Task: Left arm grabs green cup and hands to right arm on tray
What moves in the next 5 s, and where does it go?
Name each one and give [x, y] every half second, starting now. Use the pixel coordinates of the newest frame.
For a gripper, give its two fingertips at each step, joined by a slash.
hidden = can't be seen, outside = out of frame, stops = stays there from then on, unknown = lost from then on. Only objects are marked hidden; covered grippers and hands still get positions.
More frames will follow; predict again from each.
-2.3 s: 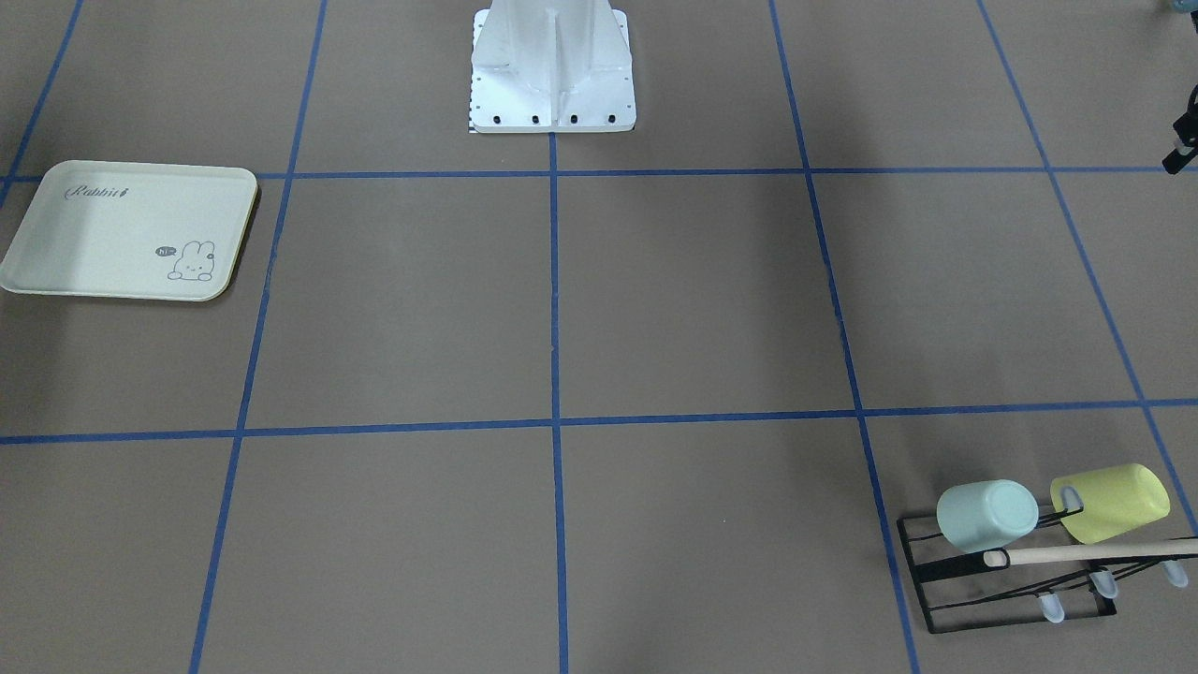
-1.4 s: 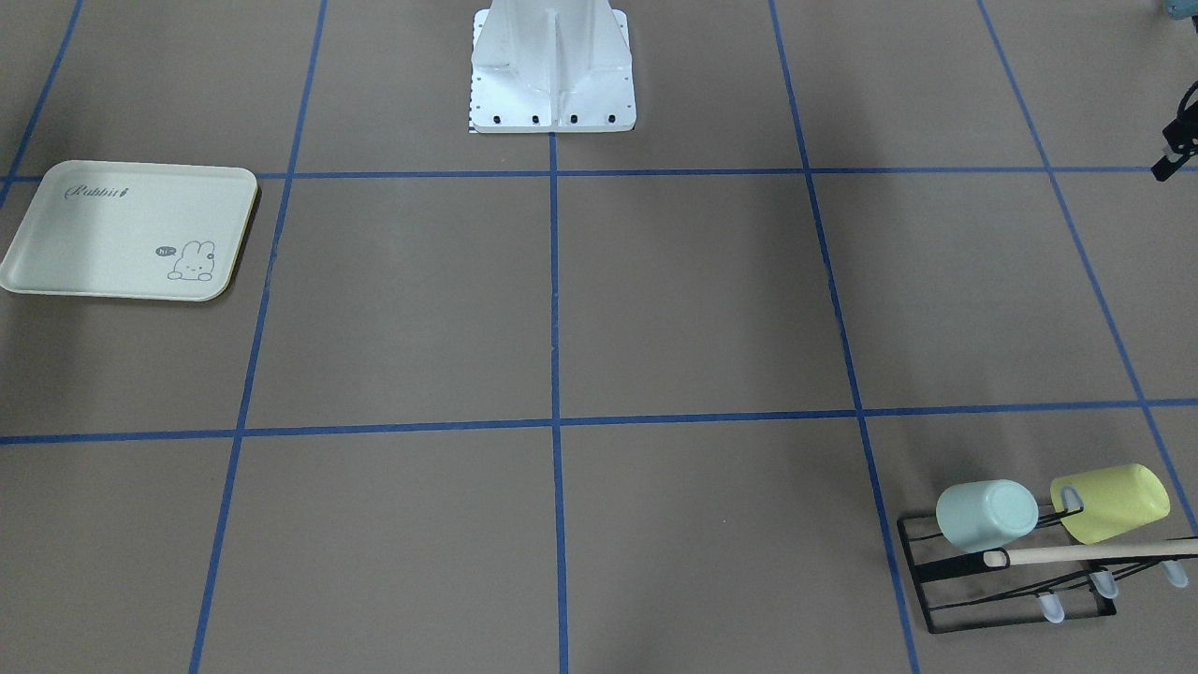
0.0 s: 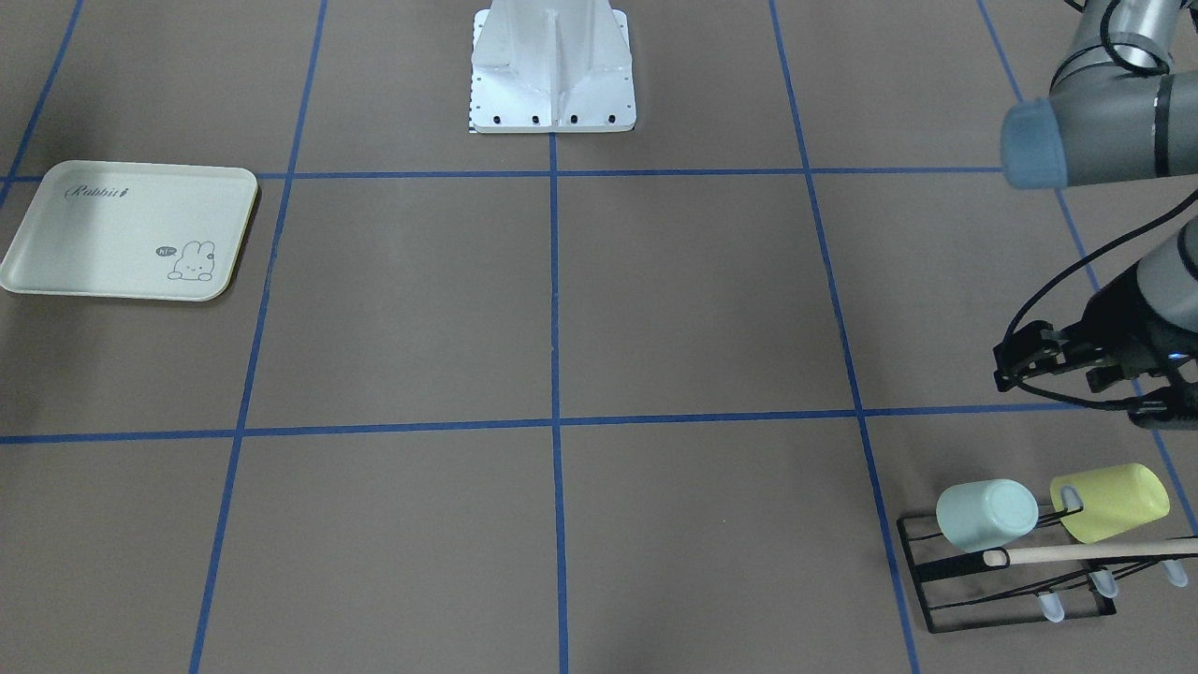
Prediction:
pale green cup: [986, 513] [986, 513] [986, 513] [986, 513] [986, 513] [987, 511] [991, 477] [994, 444] [880, 368] [690, 263] [524, 158]
robot's left gripper: [1089, 382]/[1004, 380] [1043, 450]/[957, 453] [1036, 474]/[952, 476] [1037, 485]/[955, 488] [1035, 497]/[954, 500] [1027, 501]/[953, 504] [1045, 507]/[985, 509] [1068, 443]/[1002, 444] [894, 338]/[834, 340] [671, 230]/[619, 221] [545, 152]/[500, 131]
robot's right gripper: outside outside outside outside outside outside outside outside outside outside [35, 248]/outside

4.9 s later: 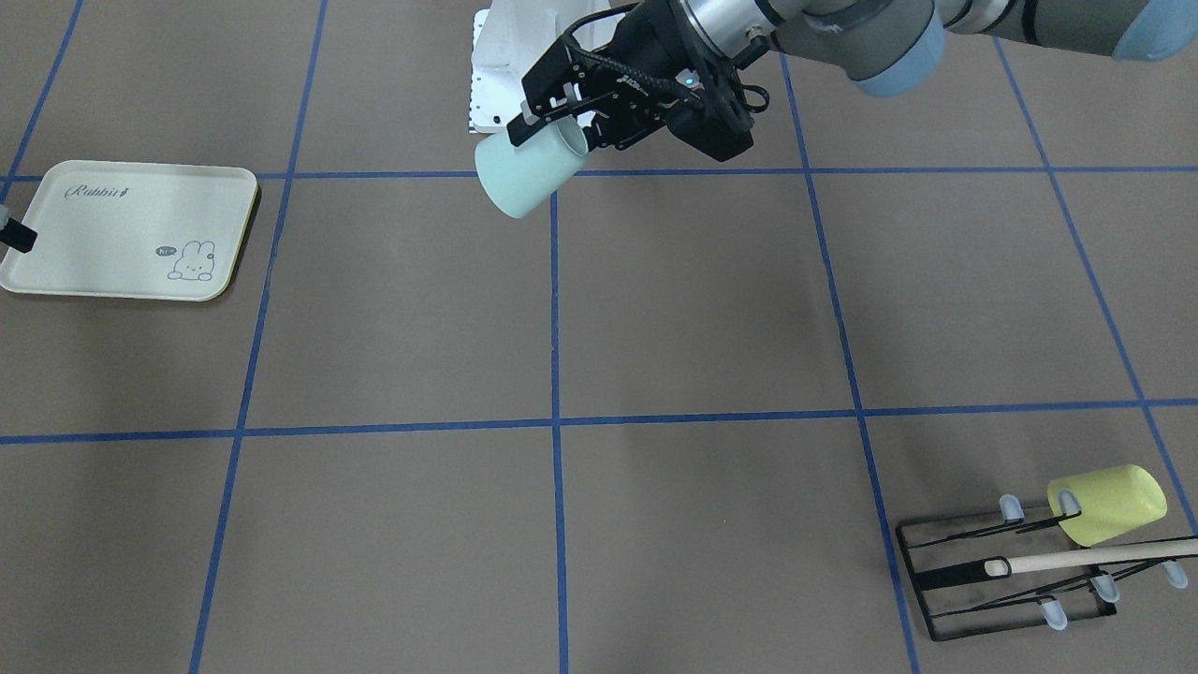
pale green cup: [532, 163] [480, 127] [469, 92] [461, 57] [454, 22] [455, 3] [446, 0] [434, 0] [422, 0] [413, 0] [403, 0]
robot's left gripper: [559, 159]/[514, 140] [496, 115]/[457, 91] [460, 69]/[428, 39] [445, 35]/outside [465, 12]/outside outside outside outside outside outside outside
robot's right gripper: [19, 250]/outside [120, 229]/[70, 261] [195, 185]/[158, 222] [264, 121]/[249, 166] [310, 31]/[326, 89] outside/[373, 57] outside/[393, 43] outside/[408, 33] outside/[410, 25] outside outside

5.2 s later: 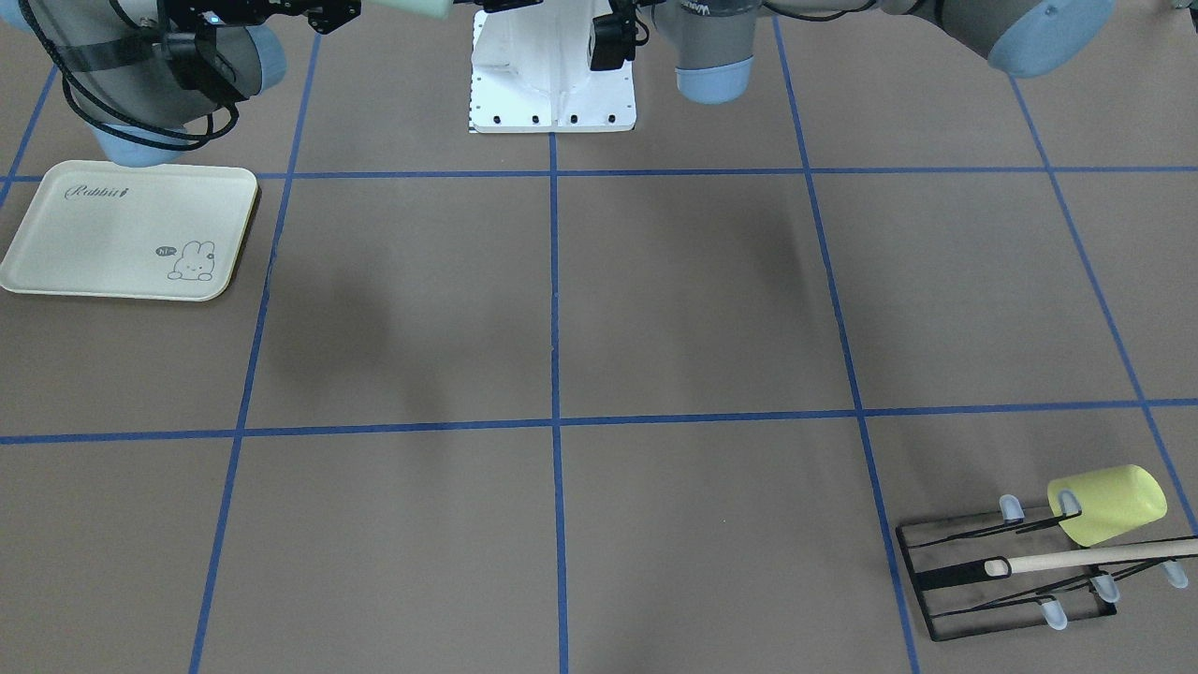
pale green cup: [399, 0] [364, 17] [329, 35] [260, 130] [177, 265] [161, 254] [140, 231] [121, 212] [118, 212] [115, 213] [110, 219]
robot's left gripper: outside [453, 15]/outside [524, 68]/[516, 21] [565, 136]/[549, 96] [618, 210]/[573, 183] [682, 237]/[622, 222] [728, 243]/[660, 237] [739, 239]/[669, 234] stops
robot's right gripper: outside outside [322, 60]/[323, 63] [247, 194]/[248, 197] [162, 277]/[160, 279] [115, 320]/[112, 321] [81, 265]/[78, 266] [99, 214]/[96, 215] [97, 213]/[94, 213] [92, 214]/[88, 215] [89, 210]/[50, 218]

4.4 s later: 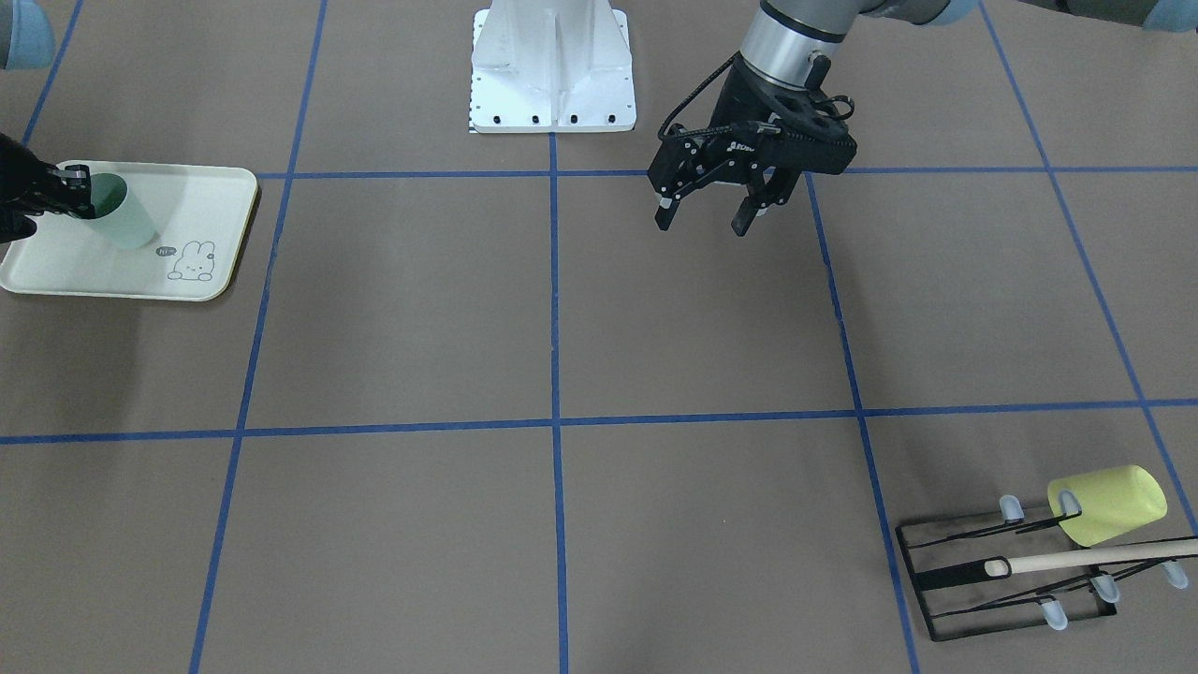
robot's left gripper: [734, 233]/[664, 227] [733, 233]/[663, 226] [768, 239]/[698, 233] [928, 241]/[854, 235] [1163, 230]/[1082, 217] outside/[1194, 212] outside outside outside outside outside
robot's right gripper: [93, 214]/[90, 215] [93, 211]/[64, 217] [40, 207]/outside outside outside outside outside outside stops

